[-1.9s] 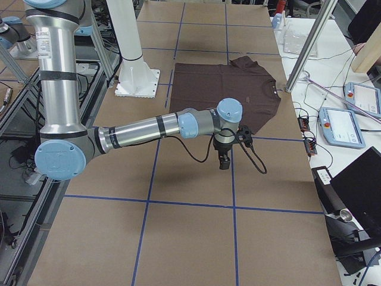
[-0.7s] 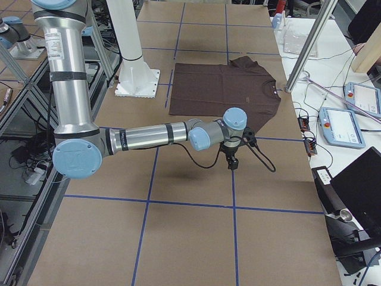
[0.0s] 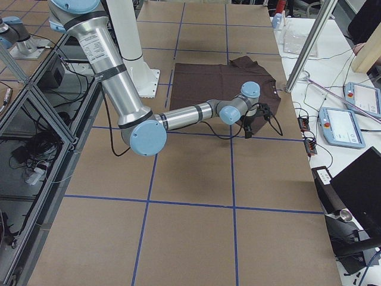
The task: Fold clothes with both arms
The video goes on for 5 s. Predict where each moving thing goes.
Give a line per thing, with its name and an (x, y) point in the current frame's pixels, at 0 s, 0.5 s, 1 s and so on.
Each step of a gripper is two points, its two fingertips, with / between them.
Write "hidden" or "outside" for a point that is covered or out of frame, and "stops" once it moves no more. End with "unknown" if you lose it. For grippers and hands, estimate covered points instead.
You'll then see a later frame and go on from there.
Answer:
robot's left gripper: outside outside outside outside outside outside outside (227, 1)/(224, 5) (233, 20)/(231, 23) (239, 44)/(240, 49) (242, 52)/(243, 57)
robot's right gripper: (244, 125)/(247, 138) (251, 122)/(251, 133) (254, 126)/(253, 135) (254, 128)/(253, 136) (253, 133)/(253, 134) (254, 123)/(254, 123) (248, 101)/(248, 101) (253, 98)/(253, 101) (263, 96)/(260, 108) (260, 103)/(257, 116) (259, 106)/(256, 120)

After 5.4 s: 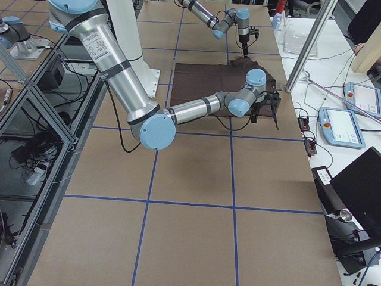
robot's left gripper: (244, 54)/(245, 59) (245, 55)/(245, 59) (245, 57)/(246, 59) (248, 59)/(248, 59) (246, 64)/(247, 65) (248, 69)/(249, 70) (239, 57)/(242, 60) (232, 51)/(234, 53) stops
robot's right gripper: (258, 108)/(255, 122) (258, 108)/(255, 122) (258, 108)/(255, 122) (257, 110)/(254, 124) (256, 111)/(252, 125) (254, 110)/(251, 124) (240, 105)/(235, 118) (203, 102)/(197, 113) (183, 102)/(176, 111) (178, 107)/(172, 114) (174, 108)/(168, 115)

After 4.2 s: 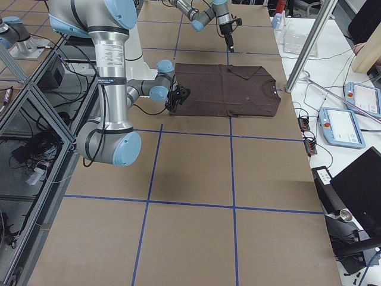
robot's left gripper: (230, 51)/(232, 53) (230, 51)/(232, 53) (230, 51)/(232, 53) (230, 51)/(232, 53) (229, 52)/(232, 54) (229, 52)/(232, 54) (222, 51)/(224, 52) (203, 52)/(206, 53) (195, 54)/(199, 56) stops
robot's right gripper: (181, 105)/(174, 113) (177, 108)/(171, 114) (173, 109)/(167, 115) (169, 112)/(167, 115) (168, 114)/(168, 114) (168, 114)/(168, 114) (175, 104)/(175, 104) (177, 99)/(177, 99) (179, 102)/(174, 105) (177, 106)/(171, 111) (175, 111)/(169, 116)

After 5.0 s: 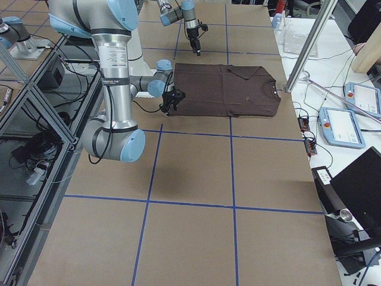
dark brown T-shirt: (224, 91) (224, 91) (224, 91) (223, 91) (223, 91) (222, 91) (222, 91) (222, 91) (222, 91) (220, 91) (216, 90)
robot's left gripper: (195, 54)/(199, 57) (195, 54)/(199, 57) (195, 54)/(199, 57) (195, 54)/(199, 56) (194, 54)/(197, 56) (180, 60)/(184, 63) (172, 62)/(176, 67) (172, 63)/(175, 67) (172, 64)/(175, 67) (174, 65)/(176, 68) (175, 64)/(175, 64)
robot's right gripper: (175, 111)/(168, 116) (172, 111)/(166, 116) (171, 112)/(166, 116) (170, 114)/(169, 115) (170, 112)/(169, 112) (169, 109)/(169, 109) stops

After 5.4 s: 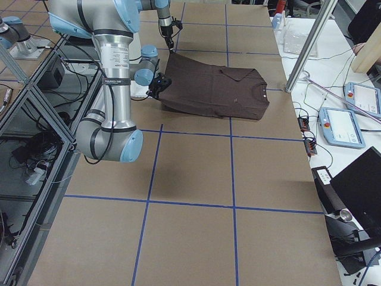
dark brown T-shirt: (213, 89) (220, 90) (228, 91) (235, 92) (236, 92) (237, 93) (237, 93) (237, 93) (237, 93) (235, 93) (215, 95)
robot's left gripper: (172, 54)/(172, 54) (182, 49)/(182, 49) (219, 57)/(219, 57) (244, 57)/(245, 57) (252, 59)/(252, 60) (252, 58)/(254, 60) (252, 56)/(254, 59) (251, 56)/(253, 58) (249, 55)/(251, 58) (248, 54)/(251, 57) (243, 53)/(244, 55)
robot's right gripper: (158, 100)/(158, 100) (173, 95)/(172, 95) (213, 96)/(213, 97) (244, 106)/(244, 106) (255, 110)/(255, 110) (255, 105)/(252, 109) (226, 103)/(219, 112) (217, 107)/(209, 115) (217, 110)/(210, 116) (213, 110)/(212, 111) (182, 96)/(182, 97)

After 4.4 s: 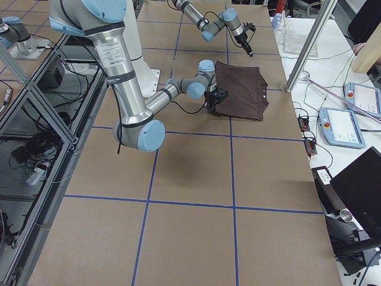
dark brown T-shirt: (237, 92) (218, 95) (198, 98) (187, 99) (187, 99) (187, 99) (187, 99) (199, 95) (210, 91) (221, 87) (220, 88)
robot's left gripper: (249, 55)/(251, 57) (243, 53)/(245, 55) (232, 56)/(233, 57) (214, 56)/(218, 56) (202, 62)/(206, 63) (198, 66)/(201, 68) (197, 69)/(198, 70) (201, 68)/(202, 68) (231, 66)/(231, 66) (252, 64)/(252, 65) (244, 58)/(248, 59)
robot's right gripper: (213, 111)/(213, 112) (187, 98)/(187, 98) (154, 92)/(154, 92) (149, 94)/(145, 97) (171, 82)/(160, 89) (182, 78)/(170, 86) (183, 79)/(171, 87) (184, 80)/(173, 89) (188, 81)/(177, 89) (192, 81)/(182, 90) (195, 85)/(185, 93)

